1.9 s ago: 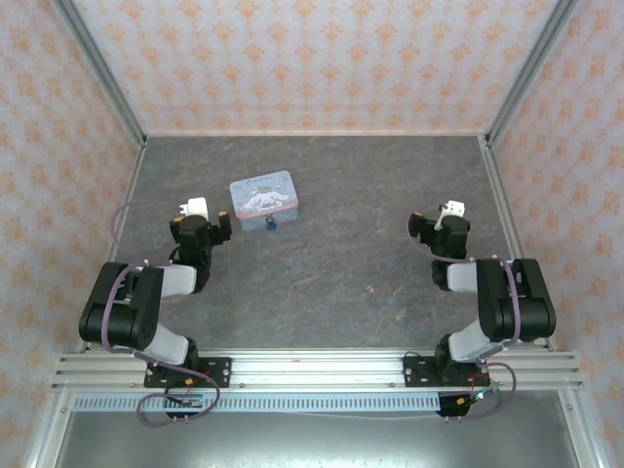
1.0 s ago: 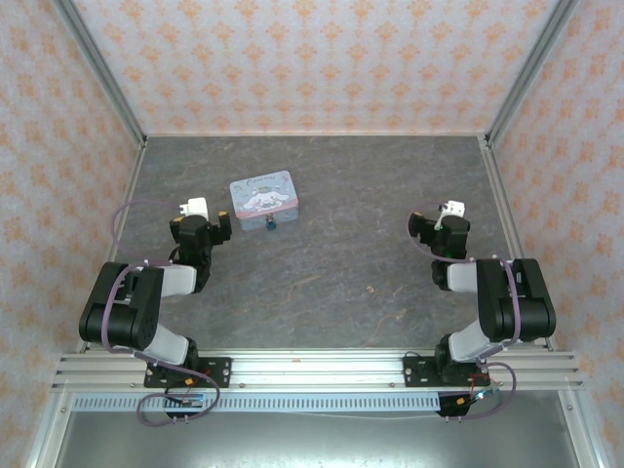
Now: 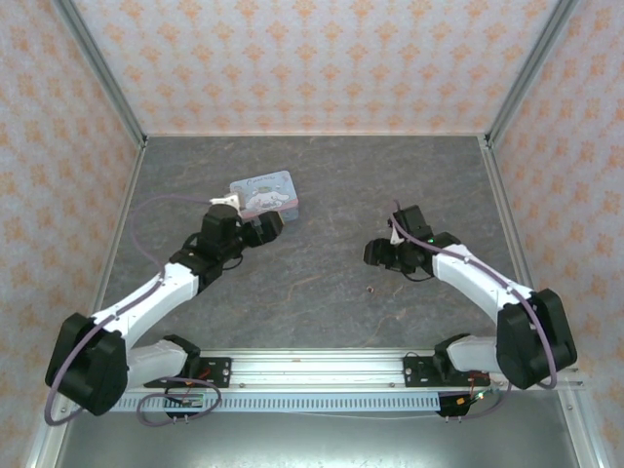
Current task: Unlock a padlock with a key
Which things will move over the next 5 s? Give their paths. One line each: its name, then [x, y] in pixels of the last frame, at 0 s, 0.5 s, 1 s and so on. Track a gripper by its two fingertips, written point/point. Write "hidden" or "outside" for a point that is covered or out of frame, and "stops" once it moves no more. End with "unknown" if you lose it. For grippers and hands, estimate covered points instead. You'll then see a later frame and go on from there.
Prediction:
small metal key: [370, 289] [370, 289] hidden hidden hidden [364, 263] [349, 239] [344, 238] hidden hidden hidden
robot's left gripper: [249, 223]/[278, 216] [277, 229]/[306, 223] [277, 229]/[306, 223] [275, 230]/[305, 224] [276, 230]/[304, 219] [294, 231]/[314, 214] [318, 242]/[328, 225] [335, 246]/[343, 231] [341, 249]/[348, 235] stops
robot's right gripper: [366, 259]/[386, 258] [365, 288]/[376, 287] [368, 290]/[374, 289] [370, 290]/[370, 290] [369, 283]/[369, 283] [365, 263]/[365, 263] [351, 241]/[351, 241] [345, 242]/[345, 242] [341, 246]/[341, 245] [338, 249]/[338, 249] [337, 250]/[337, 250]

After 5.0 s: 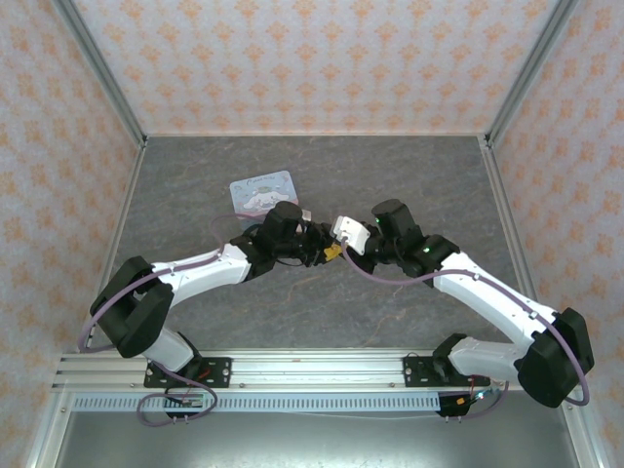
small metal key: hidden hidden hidden hidden [337, 244] [336, 234] [334, 225] [332, 229] hidden [329, 235] [329, 236]
robot's left gripper: [343, 247]/[347, 239] [344, 244]/[346, 241] [345, 244]/[346, 242] [345, 244]/[346, 242] [326, 247]/[334, 234] [291, 223]/[310, 215] [302, 226]/[327, 246] [324, 224]/[339, 240] [332, 229]/[332, 229] [325, 234]/[325, 234] [324, 233]/[324, 233]
robot's right gripper: [337, 250]/[337, 250] [337, 249]/[337, 249] [338, 250]/[338, 250] [338, 250]/[338, 250] [340, 247]/[340, 247] [342, 229]/[342, 228] [338, 226]/[338, 225] [334, 231]/[334, 231] [334, 231]/[334, 231] [349, 225]/[353, 223] [332, 232]/[338, 235]

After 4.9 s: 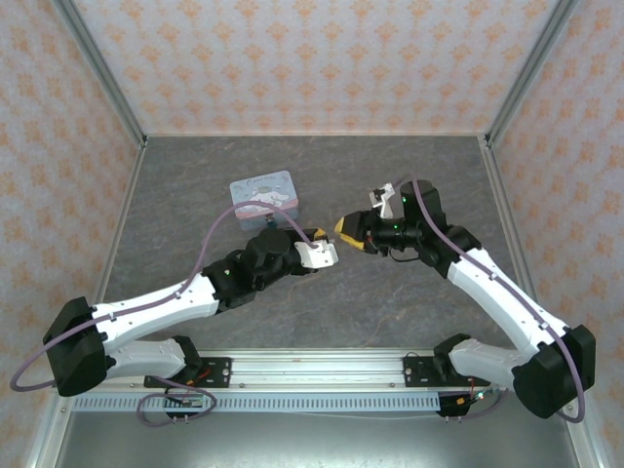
small metal key: [329, 236] hidden hidden hidden hidden hidden [321, 228] [318, 227] [317, 226] [319, 219] [316, 205]
robot's left gripper: [324, 233]/[324, 233] [325, 234]/[325, 234] [324, 235]/[324, 236] [298, 210]/[312, 233] [263, 191]/[293, 197] [292, 211]/[305, 195] [303, 225]/[310, 208] [315, 227]/[319, 215] [317, 225]/[319, 218] [320, 219]/[320, 219] [306, 190]/[306, 190]
robot's right gripper: [335, 232]/[340, 235] [325, 235]/[329, 239] [325, 238]/[325, 238] [336, 233]/[336, 233] [348, 238]/[348, 238] [339, 238]/[339, 238] [324, 229]/[324, 229] [319, 226]/[319, 226] [318, 226]/[318, 226] [318, 232]/[318, 223] [342, 226]/[350, 208]

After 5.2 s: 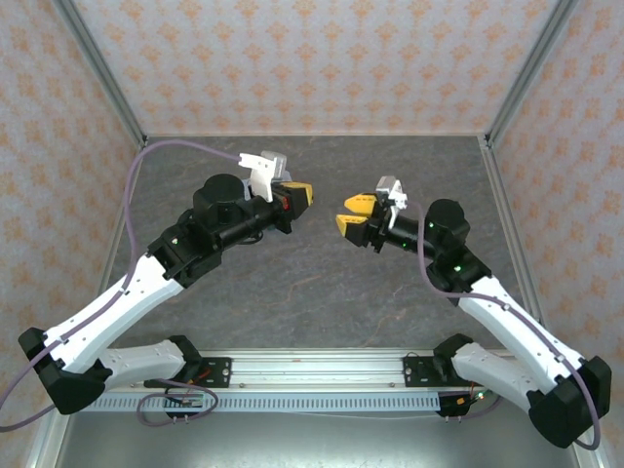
small metal key: [314, 200] [328, 205] [332, 204] [333, 204] [332, 204] hidden hidden [331, 208] stops
robot's left gripper: [310, 188]/[310, 188] [325, 195]/[325, 195] [331, 192]/[332, 192] [333, 192]/[333, 192] [333, 193]/[333, 193] stops
robot's right gripper: [337, 222]/[345, 204] [335, 215]/[336, 199] [335, 220]/[334, 204] [331, 218]/[331, 207] [332, 221]/[333, 204] [330, 213]/[330, 207] [331, 209]/[331, 209] [331, 221]/[333, 205] [336, 223]/[339, 199] [333, 226]/[334, 205] [330, 228]/[331, 211]

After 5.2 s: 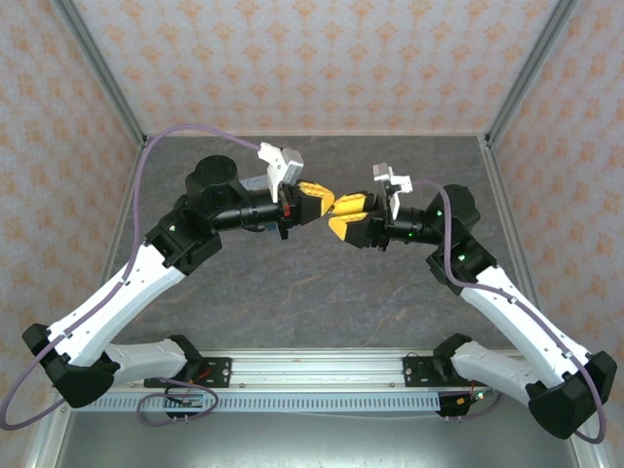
small metal key: [331, 211] [332, 211] [332, 211] hidden hidden hidden hidden [327, 208] [332, 213] [336, 219] [344, 222]
robot's left gripper: [332, 198]/[332, 198] [332, 198]/[332, 198] [332, 198]/[332, 198] [332, 197]/[332, 198] [331, 199]/[331, 199] [331, 199]/[331, 199] [329, 197]/[329, 197] [309, 176]/[322, 192] [256, 184]/[282, 179] [267, 190]/[290, 187] [275, 192]/[294, 191]
robot's right gripper: [331, 227]/[331, 211] [332, 225]/[332, 213] [332, 223]/[333, 204] [328, 223]/[328, 209] [328, 219]/[329, 210] [330, 215]/[331, 209] [329, 212]/[329, 211] [332, 211]/[332, 211] [341, 223]/[341, 223] [342, 228]/[342, 228] [346, 228]/[346, 228]

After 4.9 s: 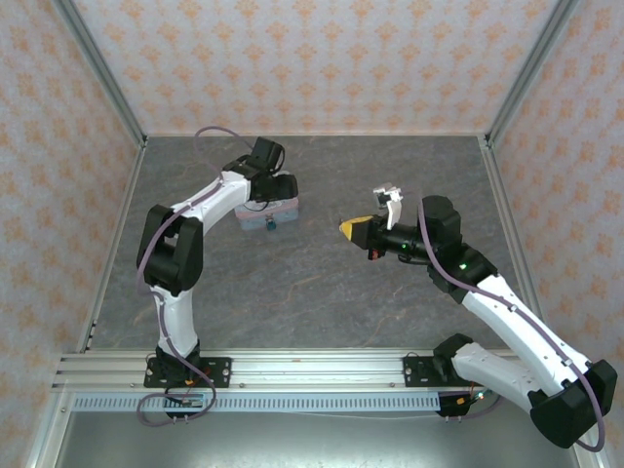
small metal key: [339, 223] [364, 218] [361, 223] [331, 230] [324, 227] [316, 223] [315, 222] [315, 222] [322, 237] [329, 253] [323, 265]
blue cartoon tin box: [264, 200] [283, 212] [300, 231] [300, 231] [300, 231] [300, 231] [300, 231] [300, 231] [303, 228] [306, 224] [313, 227]
small teal padlock: [271, 224] [283, 236] [292, 255] [292, 255] hidden hidden hidden hidden hidden hidden hidden
robot's left gripper: [274, 191]/[293, 189] [291, 205]/[310, 206] [303, 222]/[326, 224] [256, 237]/[283, 235] [268, 242]/[289, 241] [278, 249]/[295, 250] [287, 256]/[305, 259] [289, 254]/[302, 257] [292, 252]/[299, 254] [298, 246]/[304, 245] [309, 246]/[314, 244]
robot's right gripper: [344, 227]/[344, 227] [366, 222]/[366, 222] [362, 230]/[363, 230] [333, 235]/[333, 235] [316, 226]/[316, 226] [317, 230]/[317, 230] [316, 230]/[316, 230] [316, 230]/[316, 230] [321, 226]/[321, 226] [331, 257]/[331, 257] [326, 273]/[326, 273]

